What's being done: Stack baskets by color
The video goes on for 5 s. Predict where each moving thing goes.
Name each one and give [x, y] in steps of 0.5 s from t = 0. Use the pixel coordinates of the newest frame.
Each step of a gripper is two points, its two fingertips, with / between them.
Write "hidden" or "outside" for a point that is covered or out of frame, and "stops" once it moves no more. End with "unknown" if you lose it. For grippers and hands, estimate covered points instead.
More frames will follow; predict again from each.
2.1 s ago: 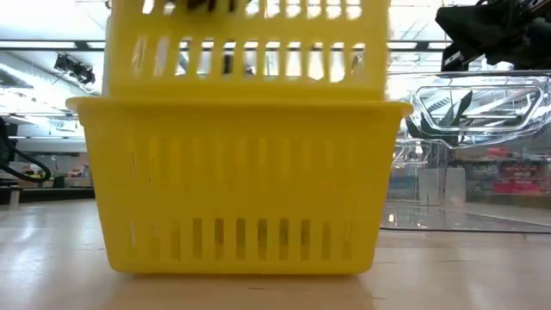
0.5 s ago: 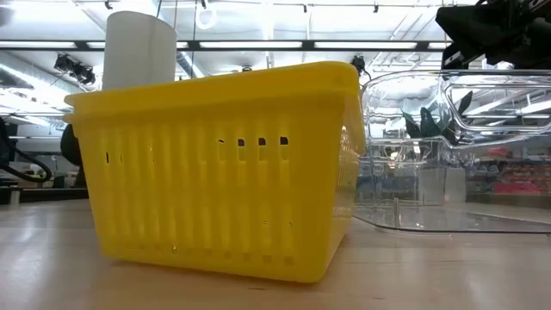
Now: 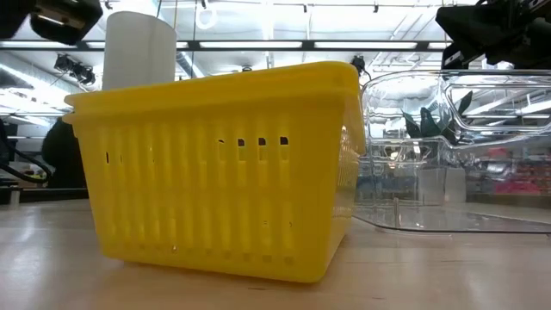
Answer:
robot's left gripper: [1, 60]/outside [120, 105]/[119, 105] [173, 133]/[173, 134] [212, 123]/[213, 123] [234, 147]/[237, 146] [227, 158]/[227, 158] [207, 160]/[207, 160] [165, 163]/[165, 163] [148, 145]/[148, 145] [146, 137]/[147, 137] [163, 129]/[161, 129]

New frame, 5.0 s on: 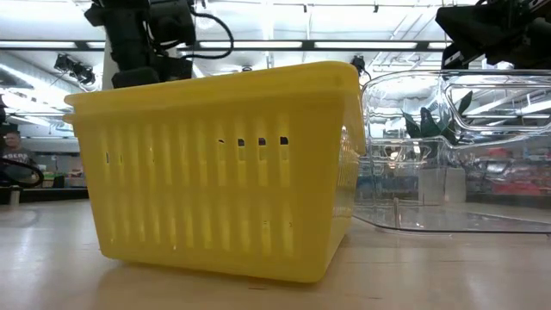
yellow slotted basket: [220, 183] [220, 183] [220, 183] [220, 183] [220, 183] [220, 183] [220, 183] [220, 183] [218, 179] [213, 171] [208, 162]
yellow slotted basket: [219, 164] [219, 164] [219, 164] [219, 164] [219, 164] [219, 164] [219, 164] [219, 164] [217, 160] [211, 150] [206, 140]
yellow slotted basket: hidden hidden hidden hidden [131, 158] [169, 121] [207, 50] [167, 14] [129, 12] [155, 37] [182, 63]
robot's left gripper: [163, 129]/[161, 129] [171, 152]/[167, 153] [159, 175]/[155, 176] [134, 176]/[134, 176] [105, 144]/[105, 144] [147, 99]/[147, 98] [193, 47]/[192, 47] outside outside [159, 9]/[158, 10] [221, 51]/[220, 51]

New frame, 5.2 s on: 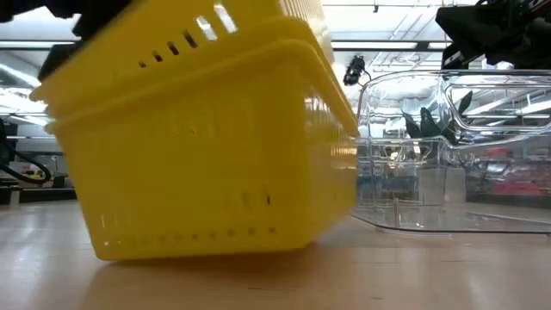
yellow slotted basket: [207, 158] [172, 161] [138, 163] stops
yellow slotted basket: [204, 136] [172, 138] [141, 139] stops
yellow slotted basket: [193, 73] [168, 92] [143, 112] [139, 116] stops
robot's left gripper: [210, 82]/[210, 82] [101, 109]/[100, 109] [103, 97]/[79, 116] [117, 49]/[72, 73] [101, 11]/[66, 10] [165, 65]/[148, 66] [170, 36]/[161, 33] [164, 30]/[159, 27] [152, 29]/[148, 25] [146, 26]/[143, 23] [136, 32]/[133, 30]
robot's right gripper: [438, 14]/[437, 16] [438, 14]/[437, 16] [438, 14]/[437, 16] [438, 14]/[437, 16] [438, 14]/[437, 16] [438, 14]/[436, 16] outside outside [374, 19]/[374, 21] [377, 26]/[377, 29] [397, 28]/[396, 30]

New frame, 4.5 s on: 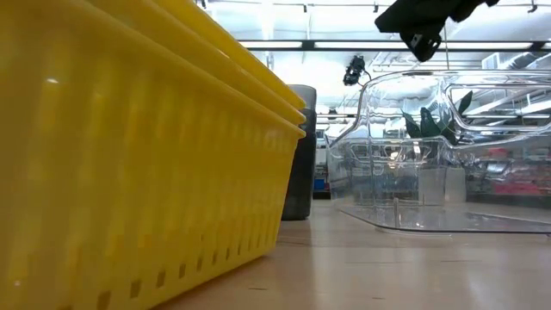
clear plastic bin: [449, 152] [449, 152] [449, 152] [449, 152] [449, 152] [449, 152] [456, 144] [467, 131] [448, 76] [437, 72] [421, 57]
robot's left gripper: [146, 26]/[143, 23] [136, 32]/[133, 30] [138, 37]/[135, 35] stops
robot's right gripper: [377, 26]/[377, 29] [397, 28]/[396, 30] [427, 23]/[420, 38] [447, 34]/[435, 51] [474, 49]/[445, 77] [486, 138]/[456, 143] [494, 153]/[485, 154] [508, 122]/[507, 122] [507, 30]/[505, 31] [485, 20]/[484, 21] outside

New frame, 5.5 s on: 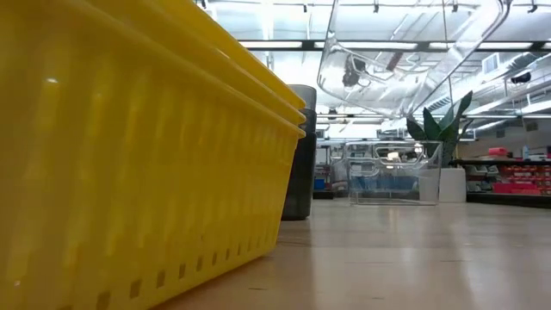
clear plastic bin: [405, 41] [386, 39] [370, 40] [378, 56] [393, 74] [391, 98] [390, 118] [396, 128] [399, 134] [400, 147] [400, 156]
robot's right gripper: outside outside outside [383, 32]/[383, 32] [399, 60]/[398, 60] [401, 91]/[401, 91] [395, 112]/[394, 112] [400, 119]/[399, 119] [399, 116]/[398, 117] [411, 110]/[407, 114] [392, 78]/[389, 85]

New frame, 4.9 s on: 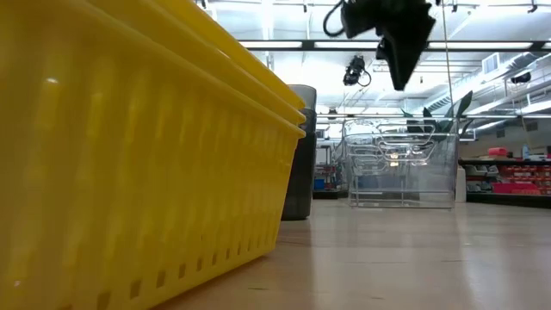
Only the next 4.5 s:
robot's right gripper: [402, 85]/[399, 92] [356, 76]/[355, 81] [313, 74]/[314, 77] [300, 93]/[304, 94] [300, 91]/[305, 94] [289, 95]/[295, 97] [283, 119]/[286, 118] [314, 138]/[303, 135] [320, 146]/[307, 144] [316, 164]/[303, 162]

